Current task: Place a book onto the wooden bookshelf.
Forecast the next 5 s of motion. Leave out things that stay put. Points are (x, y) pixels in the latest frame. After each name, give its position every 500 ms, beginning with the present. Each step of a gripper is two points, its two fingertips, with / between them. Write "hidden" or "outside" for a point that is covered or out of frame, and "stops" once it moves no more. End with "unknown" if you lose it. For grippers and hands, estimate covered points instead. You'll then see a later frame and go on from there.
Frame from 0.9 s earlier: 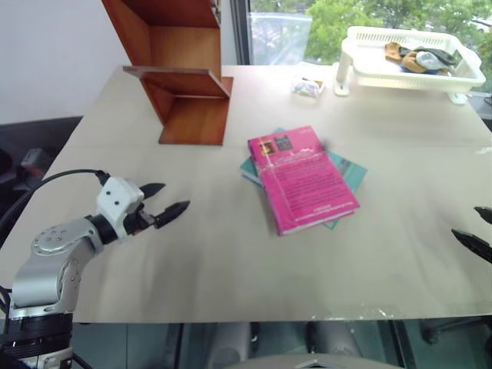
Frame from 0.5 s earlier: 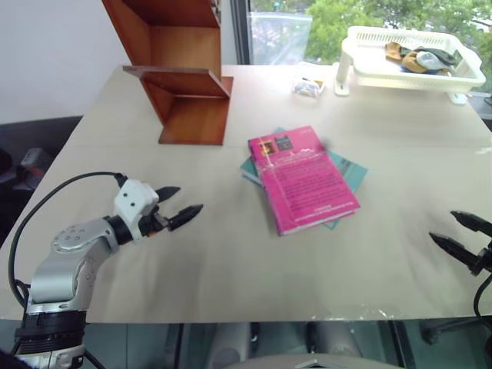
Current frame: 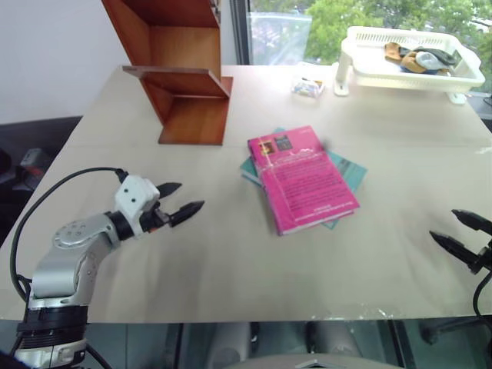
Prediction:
pink book: (298, 177) (298, 177) (285, 181) (271, 184) (255, 191) (255, 191) (254, 191) (250, 194) (255, 193) (258, 193) (260, 192)
teal book: (304, 173) (304, 173) (292, 176) (280, 180) (266, 184) (265, 184) (264, 184) (264, 184) (269, 184) (272, 184) (274, 184)
left gripper: (204, 201)/(182, 184) (208, 194)/(191, 169) (200, 197)/(185, 171) (193, 200)/(179, 174) (185, 211)/(174, 185) (183, 213)/(170, 189) (179, 219)/(166, 195) (179, 219)/(167, 197) (215, 220)/(202, 206) (231, 208)/(223, 214) (244, 197)/(234, 206)
right gripper: (429, 231)/(451, 211) (393, 206)/(417, 192) (359, 198)/(381, 184) (326, 189)/(346, 177) (292, 186)/(312, 173) (294, 159)/(315, 148) (273, 167)/(292, 155) (262, 174)/(281, 160) (317, 194)/(332, 168) (390, 250)/(397, 207) (411, 261)/(416, 211)

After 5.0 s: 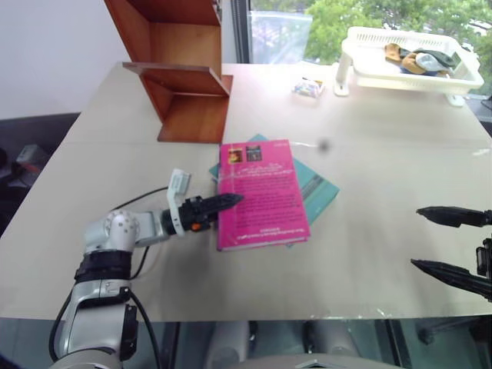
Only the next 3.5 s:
pink book: (260, 192) (255, 188) (291, 96) (235, 18) (209, 21) (198, 37) (197, 44) (198, 45)
left gripper: (244, 197)/(234, 206) (238, 198)/(233, 205) (261, 128)/(252, 131) (223, 24)/(221, 32) (201, 9)/(201, 26) (196, 22)/(196, 41) (193, 22)/(194, 53) (173, 15)/(185, 66)
right gripper: (411, 261)/(416, 211) (415, 262)/(420, 210) (434, 226)/(440, 181) (451, 200)/(458, 161) (457, 192)/(463, 153) outside outside outside

